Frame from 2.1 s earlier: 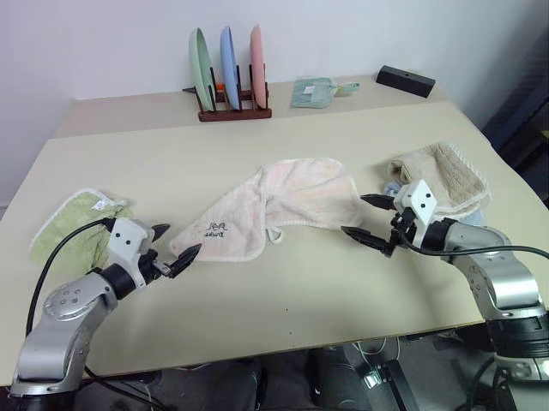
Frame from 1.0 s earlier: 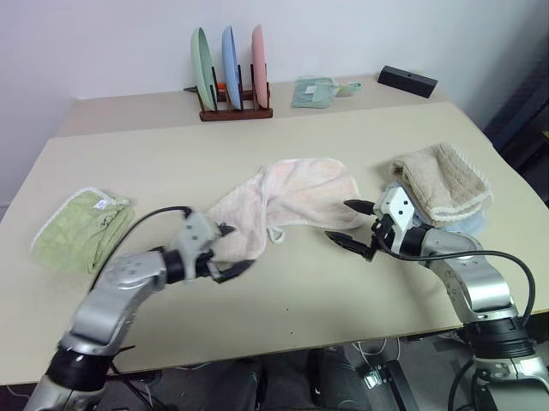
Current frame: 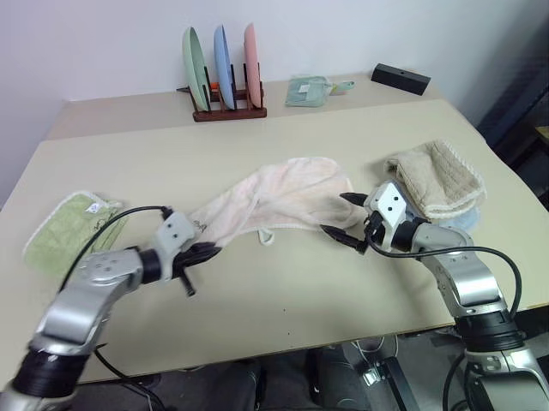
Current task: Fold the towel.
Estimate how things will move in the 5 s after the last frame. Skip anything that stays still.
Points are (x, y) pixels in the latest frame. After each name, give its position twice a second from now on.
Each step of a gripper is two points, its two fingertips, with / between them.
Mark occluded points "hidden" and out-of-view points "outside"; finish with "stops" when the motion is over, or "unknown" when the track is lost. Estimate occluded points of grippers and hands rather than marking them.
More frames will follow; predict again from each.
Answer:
pink towel: (271, 203) (248, 229) (245, 228) (247, 224) (247, 199) (240, 135) (248, 214) (247, 228) stops
left gripper: (221, 248)/(216, 244) (175, 294)/(170, 289) (172, 279)/(167, 275) (169, 262)/(163, 259) (155, 211)/(149, 209) (122, 108)/(115, 105) (148, 233)/(142, 230) (145, 244)/(139, 241) (152, 224)/(143, 220) (156, 217)/(130, 210) (192, 218)/(159, 200)
right gripper: (320, 225)/(339, 194) (321, 196)/(337, 164) (317, 197)/(313, 159) (329, 197)/(323, 183) (346, 181)/(342, 175) (361, 100)/(360, 94) (356, 209)/(353, 204) (354, 211)/(352, 207) (335, 188)/(334, 182) (342, 187)/(350, 164) (347, 200)/(361, 179)

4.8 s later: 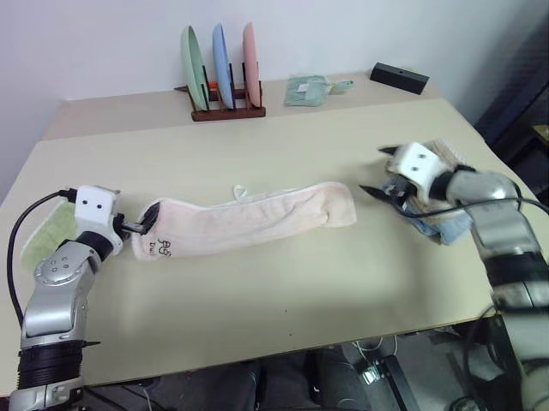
pink towel: (244, 224) (244, 224) (244, 222) (279, 215) (261, 217) (251, 222) stops
left gripper: (160, 202)/(120, 193) (241, 241)/(217, 211) (261, 252)/(240, 218) (255, 254)/(232, 223) (253, 250)/(229, 219) (249, 252)/(224, 222) (235, 255)/(207, 230) (234, 262)/(205, 239) (229, 275)/(198, 254) (228, 277)/(196, 258) (212, 276)/(180, 276)
right gripper: (359, 186)/(377, 150) (329, 222)/(335, 223) (334, 211)/(336, 217) (373, 193)/(374, 198) (308, 215)/(311, 211) (272, 236)/(275, 229) (279, 205)/(281, 200) (276, 207)/(278, 203) (277, 217)/(278, 213) (274, 211)/(278, 204) (262, 229)/(268, 187)

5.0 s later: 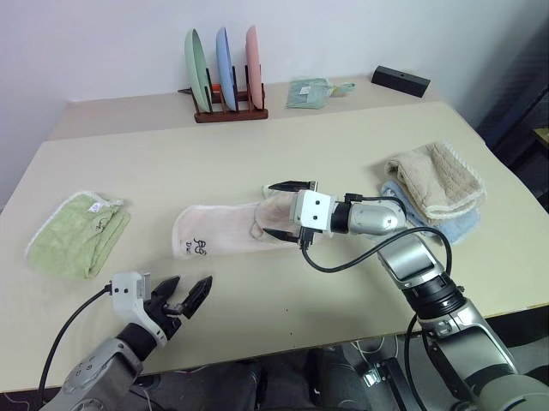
left gripper: (212, 276)/(180, 276) (192, 229)/(184, 233) (173, 219)/(171, 223) (212, 187)/(207, 188) (274, 225)/(269, 223) (291, 225)/(263, 213) (245, 200)/(229, 194) (208, 185)/(202, 184) (223, 215)/(218, 214) (208, 201)/(191, 202) (231, 211)/(220, 220)
right gripper: (262, 229)/(268, 187) (261, 233)/(266, 191) (261, 235)/(267, 193) (272, 223)/(281, 182) (287, 220)/(298, 182) (288, 221)/(299, 182) (294, 198)/(301, 178) (283, 178)/(285, 173) (253, 215)/(255, 212) (258, 218)/(270, 193) (262, 229)/(274, 190)

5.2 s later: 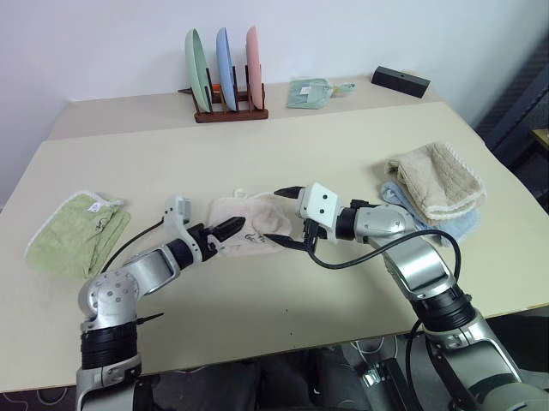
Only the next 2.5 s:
pink towel: (249, 224) (226, 193) (168, 185) (79, 221) (58, 231) (57, 232)
left gripper: (245, 218)/(238, 231) (214, 189)/(212, 196) (156, 183)/(155, 189) (77, 224)/(77, 231) (131, 226)/(113, 228) (225, 213)/(188, 199)
right gripper: (263, 235)/(274, 193) (269, 215)/(283, 172) (272, 202)/(288, 159) (268, 206)/(284, 164) (290, 207)/(308, 171) (329, 218)/(351, 192)

